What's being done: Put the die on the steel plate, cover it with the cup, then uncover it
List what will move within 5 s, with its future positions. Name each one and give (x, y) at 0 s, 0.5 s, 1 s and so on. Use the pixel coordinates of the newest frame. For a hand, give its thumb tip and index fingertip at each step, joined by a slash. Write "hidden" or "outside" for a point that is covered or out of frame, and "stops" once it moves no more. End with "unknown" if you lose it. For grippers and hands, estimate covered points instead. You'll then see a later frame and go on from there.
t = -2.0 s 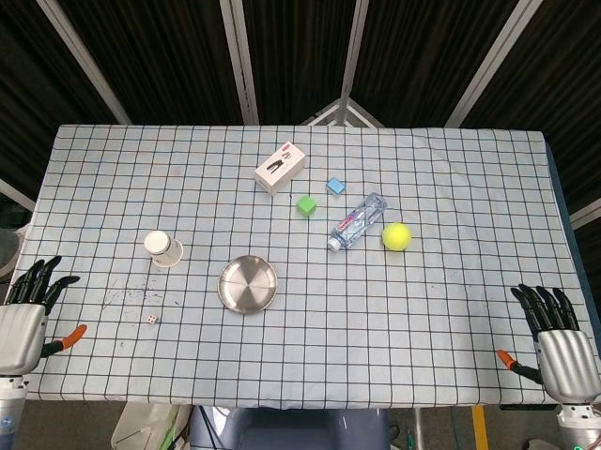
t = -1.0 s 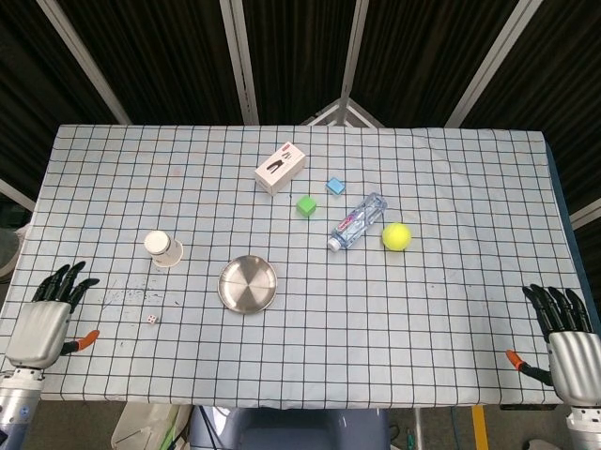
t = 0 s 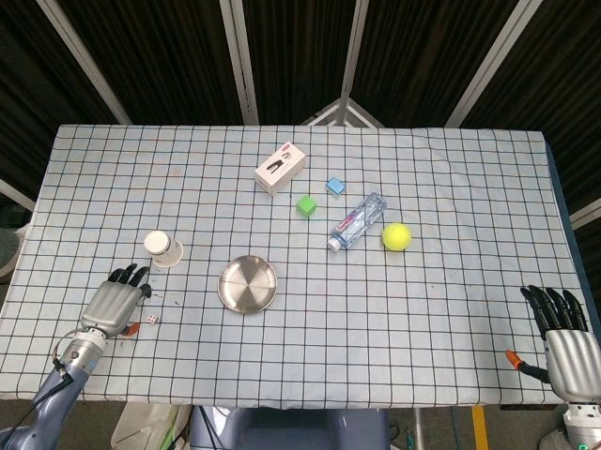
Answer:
small white die: (152, 319) (152, 319) (152, 319) (152, 319) (152, 319) (148, 323) (150, 323) (180, 313) (232, 289) hidden hidden
left robot hand: (138, 324)/(148, 296) (141, 327)/(148, 304) (146, 327)/(154, 305) (149, 327)/(155, 310) (152, 328)/(157, 312) (149, 328)/(152, 318) (152, 330)/(155, 319) (181, 319)/(184, 309) (231, 294)/(235, 284) (251, 289)/(254, 280) (250, 290)/(253, 282)
right robot hand: (507, 352)/(522, 289) (507, 352)/(521, 289) (508, 352)/(522, 289) (510, 352)/(524, 289) (511, 352)/(526, 289) (510, 352)/(524, 289) (511, 352)/(526, 289) (512, 352)/(527, 288) (517, 350)/(535, 288) stops

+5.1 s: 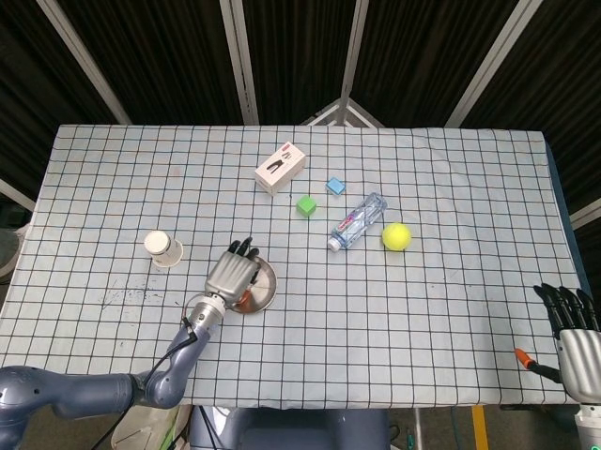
white paper cup: (163, 248) (163, 248) (163, 248) (163, 248) (163, 248) (163, 248) (163, 248) (164, 251) (162, 254) (180, 253) (223, 266)
left robot hand: (249, 291)/(253, 282) (249, 301)/(273, 256) (231, 275)/(247, 229) (173, 257)/(182, 206) (164, 257)/(171, 206) (161, 262)/(168, 217) (158, 264)/(165, 228) (159, 264)/(164, 233) (155, 265)/(161, 236) (171, 262)/(177, 235) (210, 276)/(221, 247)

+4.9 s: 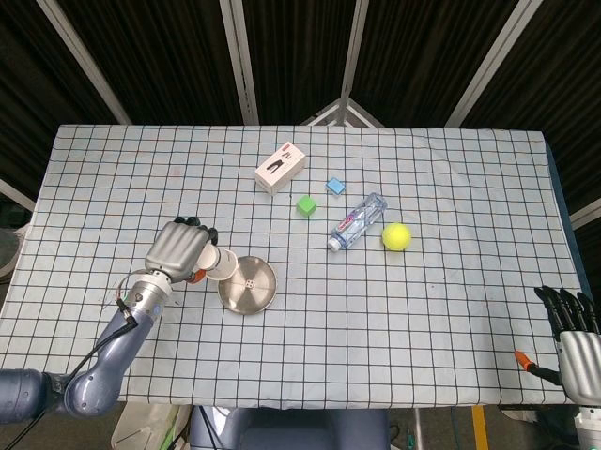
small white die: (250, 283) hidden hidden hidden hidden hidden (247, 298) (247, 298) (247, 298) hidden hidden
white paper cup: (217, 262) (245, 283) (245, 278) (244, 267) (248, 273) (248, 295) (241, 280) (247, 270) (255, 277) (249, 286) (248, 280)
left robot hand: (204, 272)/(214, 244) (237, 292)/(250, 262) (237, 289)/(254, 256) (236, 277)/(254, 244) (239, 282)/(258, 251) (238, 302)/(250, 277) (230, 288)/(247, 258) (237, 279)/(258, 251) (243, 285)/(258, 259) (239, 295)/(253, 270) (238, 289)/(254, 264)

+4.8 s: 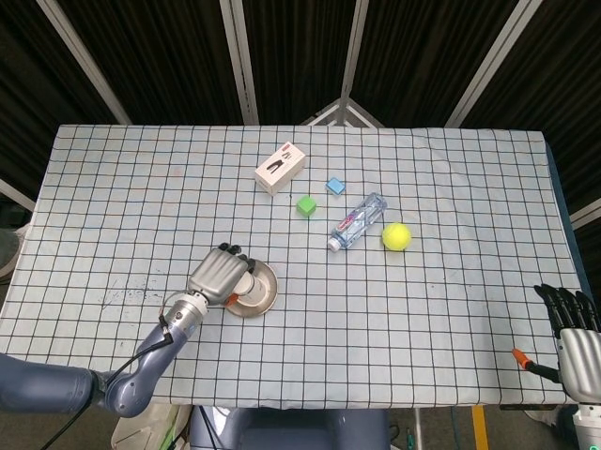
white paper cup: (247, 287) (251, 270) (253, 275) (250, 292) (242, 283) (249, 273) (249, 289) (236, 282) (247, 273) (256, 286) (221, 264)
round steel plate: (248, 288) (249, 286) (249, 287) (249, 295) (245, 288) (247, 281) (248, 291) (236, 291) (242, 288) (255, 297) (259, 303)
left robot hand: (237, 296)/(251, 272) (240, 279)/(260, 251) (242, 285)/(262, 257) (240, 302)/(256, 276) (232, 293)/(250, 265) (239, 283)/(259, 254) (239, 298)/(257, 274) (226, 291)/(243, 265) (237, 282)/(255, 256) (246, 295)/(260, 271) (211, 275)/(221, 250)
right robot hand: (515, 351)/(535, 286) (515, 351)/(535, 286) (514, 352)/(533, 287) (513, 352)/(533, 288) (512, 352)/(531, 288) (511, 352)/(531, 288) (509, 353)/(528, 288) (506, 352)/(524, 288) (504, 351)/(524, 286) stops

